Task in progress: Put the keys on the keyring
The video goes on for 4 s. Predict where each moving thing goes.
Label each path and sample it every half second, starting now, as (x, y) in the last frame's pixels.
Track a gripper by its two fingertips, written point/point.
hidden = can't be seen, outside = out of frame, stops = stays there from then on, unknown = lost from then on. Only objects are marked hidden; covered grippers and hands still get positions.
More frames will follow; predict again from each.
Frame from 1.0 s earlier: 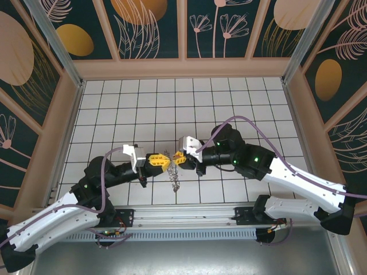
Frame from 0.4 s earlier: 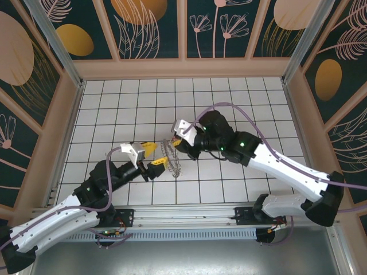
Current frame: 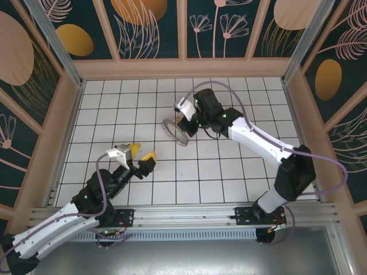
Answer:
brown disc with keyrings: (175, 132) (163, 105) (166, 104) (169, 114) (172, 123) stops
robot's left gripper: (140, 145)/(154, 152) (138, 144)/(156, 152) (142, 144)/(160, 153) (143, 144)/(162, 153) (140, 141)/(160, 148) (123, 125)/(145, 124) (97, 127)/(118, 120) (94, 131)/(114, 126) (94, 129)/(114, 124)
robot's right gripper: (178, 124)/(178, 124) (165, 98)/(166, 98) (167, 110)/(168, 110) (176, 137)/(178, 136) (188, 133)/(203, 124) (238, 122)/(258, 123) (244, 131)/(264, 131) (246, 121)/(266, 123) (247, 122)/(266, 124)

